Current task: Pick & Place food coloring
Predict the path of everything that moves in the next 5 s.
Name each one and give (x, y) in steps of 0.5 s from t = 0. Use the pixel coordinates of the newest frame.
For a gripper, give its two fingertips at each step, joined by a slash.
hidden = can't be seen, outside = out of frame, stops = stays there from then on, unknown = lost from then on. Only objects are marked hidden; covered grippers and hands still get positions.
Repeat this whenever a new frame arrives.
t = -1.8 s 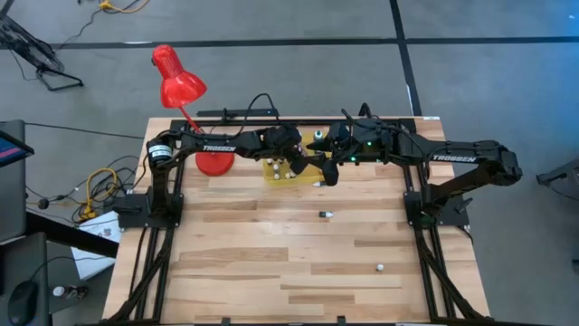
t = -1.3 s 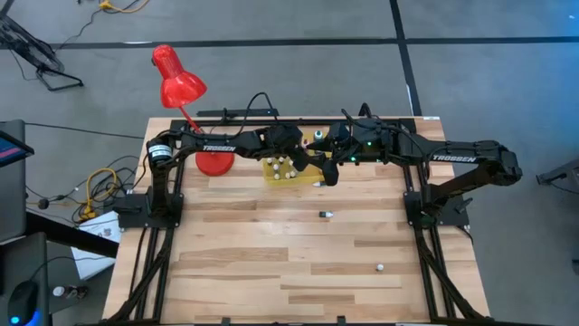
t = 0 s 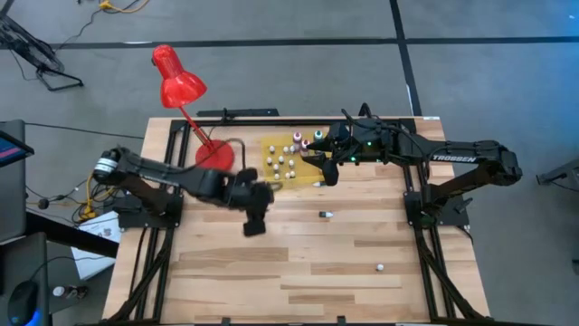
small green food coloring bottle: (326, 215) (326, 215) (326, 215) (326, 215) (326, 215) (326, 215) (326, 215) (325, 214) (324, 214) (315, 211) (300, 203)
robot's left gripper: (267, 199)/(268, 209) (258, 218)/(260, 228) (249, 212)/(250, 222) (254, 206)/(257, 215) (256, 196)/(259, 204) (257, 197)/(260, 205) (257, 196)/(260, 205) (257, 196)/(260, 205) (257, 194)/(260, 203) (262, 188)/(265, 197) (270, 193)/(271, 208)
robot's right gripper: (303, 158)/(306, 147) (302, 156)/(305, 146) (300, 150)/(304, 139) (293, 173)/(295, 162) (326, 219)/(323, 207) (327, 217)/(327, 209) (328, 215)/(328, 206) (327, 221)/(328, 210) (328, 217)/(328, 214) (320, 217)/(320, 214) (303, 206)/(303, 203)

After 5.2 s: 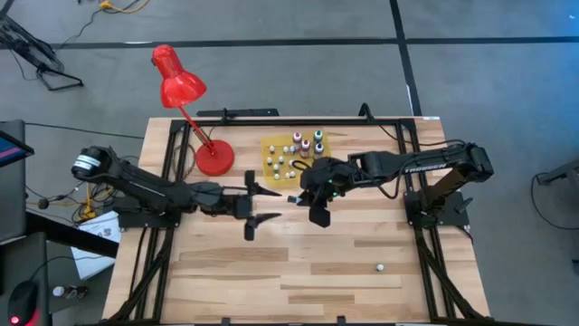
small green food coloring bottle: (295, 200) (296, 204) (298, 207) (300, 211) (303, 211) (308, 208) (312, 205) stops
robot's left gripper: (281, 195)/(281, 213) (299, 197)/(298, 211) (299, 204)/(299, 209) (299, 212)/(299, 216) (301, 197)/(301, 201) (300, 202)/(300, 206) (312, 204)/(312, 208) stops
robot's right gripper: (298, 204)/(298, 201) (301, 210)/(301, 207) (302, 211)/(302, 207) (304, 216)/(304, 207) (329, 200)/(325, 186) (339, 209)/(335, 199) (325, 218)/(322, 209) (319, 200)/(318, 188) (318, 212)/(316, 195) (315, 212)/(314, 196) (314, 207)/(314, 194)

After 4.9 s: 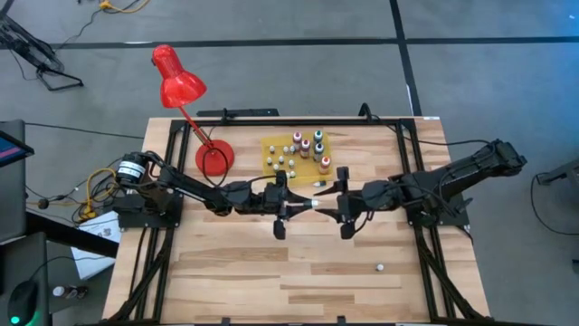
small green food coloring bottle: (311, 203) (311, 202) (311, 200) (315, 187) (321, 165) hidden hidden hidden hidden hidden hidden
robot's left gripper: (312, 203)/(312, 206) (312, 202)/(312, 206) (312, 198)/(312, 202) (311, 184)/(313, 199) (294, 184)/(302, 197) (266, 186)/(274, 199) (241, 183)/(251, 195) stops
robot's right gripper: (315, 209)/(314, 196) (314, 202)/(313, 195) (314, 200)/(314, 198) (317, 192)/(317, 190) (323, 161)/(324, 158) (316, 158)/(316, 156) (315, 166)/(315, 164) (313, 173)/(313, 171) (311, 174)/(312, 171) (311, 175)/(311, 170) (311, 172)/(312, 164)

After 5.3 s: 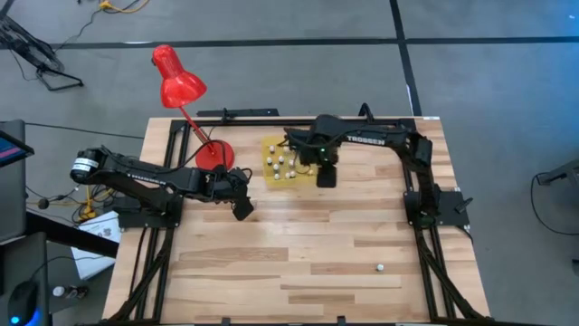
robot's left gripper: (241, 185)/(250, 198) (241, 184)/(250, 197) (246, 182)/(255, 195) (252, 185)/(261, 197) (252, 194)/(261, 207) (252, 198)/(260, 211) (252, 196)/(260, 209) (249, 201)/(255, 215) (245, 199)/(251, 214) stops
robot's right gripper: (328, 173)/(328, 166) (352, 213)/(351, 207) (373, 252)/(375, 245) (378, 269)/(384, 259) (378, 274)/(383, 264) (380, 273)/(382, 267) (370, 272)/(371, 269) (326, 225)/(327, 221) (312, 172)/(313, 168) (307, 167)/(307, 163) (302, 171)/(302, 167)

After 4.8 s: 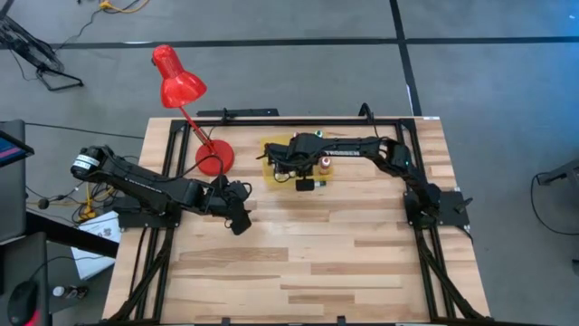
large red food coloring bottle: (325, 166) (325, 166) (325, 167) (325, 167) (326, 168) (326, 168) (326, 168) hidden (314, 163) (309, 163) (306, 162)
robot's right gripper: (305, 168)/(305, 165) (302, 173)/(302, 170) (304, 175)/(303, 171) (303, 176)/(302, 172) (303, 177)/(301, 172) (303, 176)/(300, 168) (316, 170)/(315, 163) (325, 199)/(322, 194) (326, 195)/(325, 189) (322, 190)/(322, 184) (321, 185)/(321, 178)

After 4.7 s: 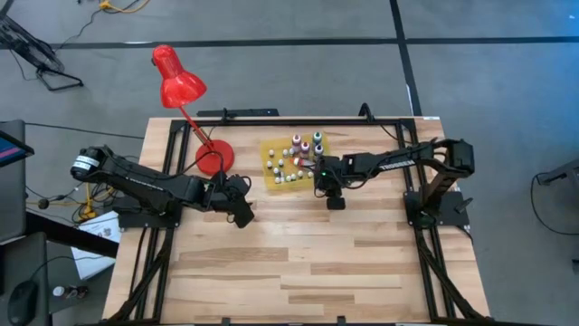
small dark food coloring bottle: hidden hidden hidden hidden hidden hidden hidden hidden (301, 196) (295, 193) (289, 190)
robot's left gripper: (243, 190)/(252, 203) (243, 190)/(252, 203) (243, 190)/(252, 203) (243, 190)/(252, 204) (243, 190)/(251, 204) (242, 191)/(250, 204) (242, 191)/(250, 204) (248, 189)/(255, 204) (278, 182)/(280, 201) (285, 184)/(284, 202) (286, 183)/(286, 202)
robot's right gripper: (323, 190)/(323, 184) (322, 184)/(322, 178) (327, 185)/(327, 178) (331, 184)/(332, 178) (326, 181)/(331, 177) (322, 184)/(330, 178) (321, 187)/(328, 183) (323, 195)/(324, 192) (302, 200)/(303, 196) (291, 194)/(290, 190) (287, 191)/(286, 186)

